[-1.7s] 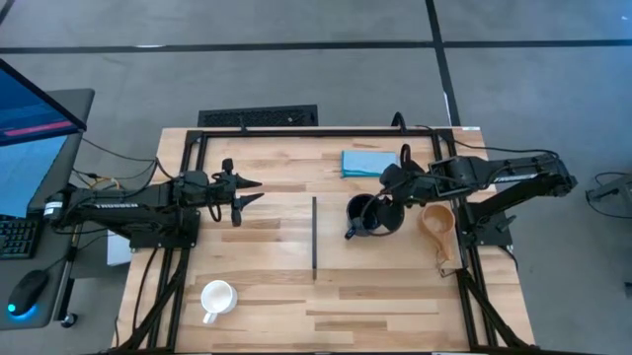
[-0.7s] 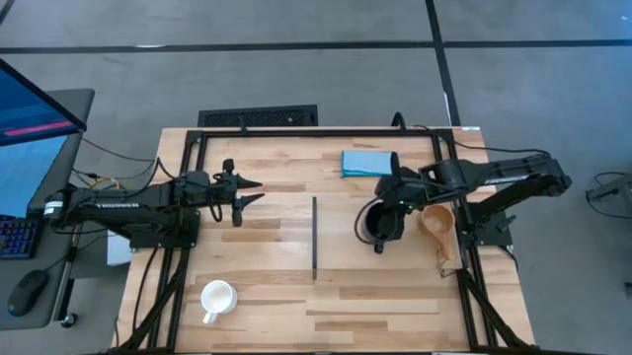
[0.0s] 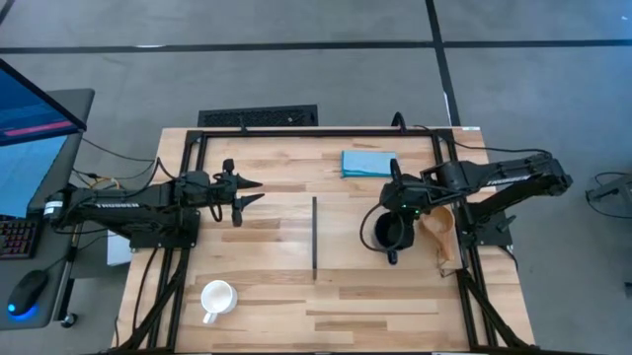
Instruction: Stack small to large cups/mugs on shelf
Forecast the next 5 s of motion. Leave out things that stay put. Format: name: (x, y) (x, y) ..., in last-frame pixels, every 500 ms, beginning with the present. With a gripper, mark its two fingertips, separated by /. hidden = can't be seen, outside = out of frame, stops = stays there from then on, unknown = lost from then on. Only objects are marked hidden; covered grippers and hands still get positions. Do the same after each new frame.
robot's right gripper: (387, 219)/(388, 217) (390, 218)/(391, 216) (390, 219)/(392, 215) (390, 219)/(391, 215) (391, 223)/(392, 219) (390, 218)/(391, 214) (390, 217)/(391, 213) (388, 221)/(391, 209) (390, 219)/(393, 206) (400, 194)/(403, 179) (423, 162)/(426, 145)

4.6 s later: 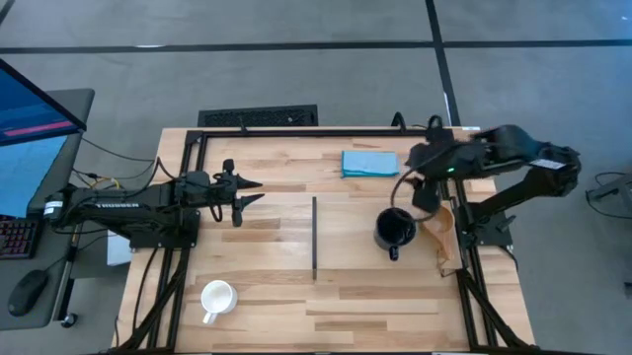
robot's left gripper: (264, 185)/(265, 193) (264, 185)/(265, 193) (264, 185)/(265, 193) (264, 185)/(265, 193) (264, 186)/(265, 194) (264, 186)/(265, 195) (265, 186)/(266, 195) (260, 206)/(258, 215) (241, 240)/(241, 249) (231, 268)/(230, 277) (223, 274)/(223, 283)
robot's right gripper: (402, 183)/(405, 168) (425, 164)/(428, 148) (431, 154)/(439, 140) (445, 141)/(457, 131) (438, 141)/(451, 133) (444, 133)/(458, 128) (454, 128)/(468, 126) stops

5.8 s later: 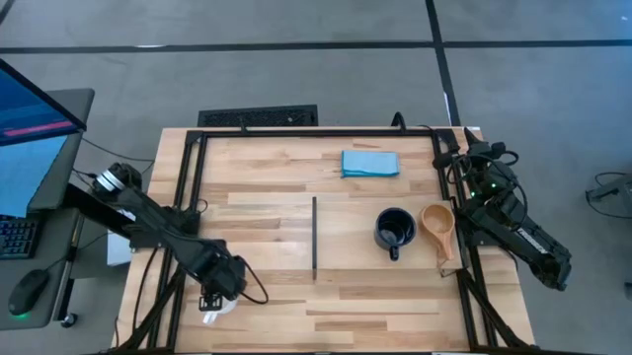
white mug: (218, 299) (221, 296) (239, 278) (262, 244) (283, 208) (305, 193) (328, 208) (340, 228) stops
robot's left gripper: (218, 279)/(217, 288) (222, 280)/(222, 281) (238, 263)/(238, 263) (267, 230)/(267, 230) (280, 189)/(280, 189) (290, 173)/(290, 173) (318, 188)/(318, 188) (332, 208)/(332, 208) (330, 212)/(330, 212) stops

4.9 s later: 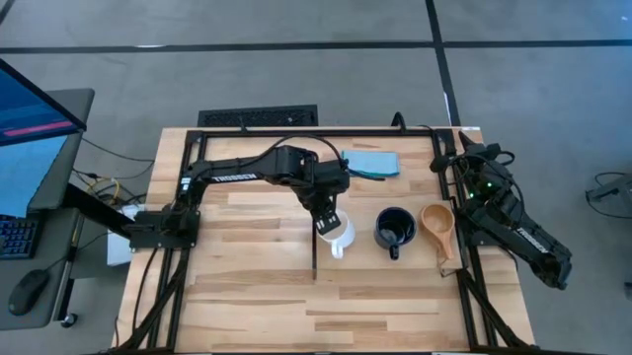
robot's left gripper: (327, 214)/(327, 214) (328, 214)/(329, 216) (329, 213)/(330, 216) (334, 213)/(334, 216) (334, 211)/(335, 214) (334, 212)/(335, 215) (340, 212)/(341, 215) (337, 208)/(341, 220) (325, 159)/(329, 175) (303, 146)/(305, 167) (260, 156)/(263, 175)
robot's right gripper: (446, 135)/(460, 132) (446, 135)/(460, 132) (446, 135)/(459, 132) (446, 135)/(459, 132) (446, 135)/(459, 132) (446, 135)/(459, 132) (446, 135)/(459, 132) (446, 135)/(459, 132) (445, 136)/(459, 133) (445, 135)/(459, 132) (432, 140)/(444, 133)

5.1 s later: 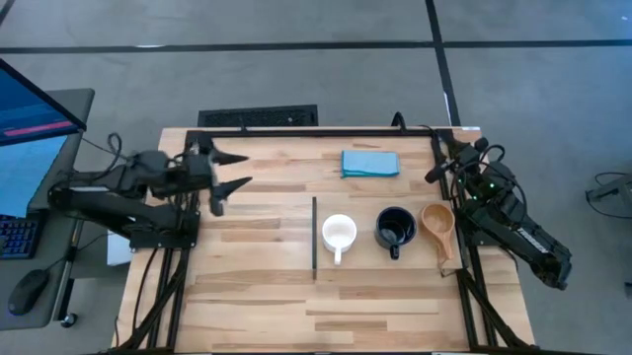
robot's left gripper: (250, 157)/(253, 176) (229, 168)/(233, 184) (225, 173)/(229, 188) (228, 165)/(235, 178) (232, 164)/(240, 175) (234, 166)/(241, 177) stops
robot's right gripper: (431, 141)/(443, 134) (429, 142)/(441, 133) (427, 139)/(439, 132) (427, 139)/(438, 132) (424, 143)/(434, 136) stops

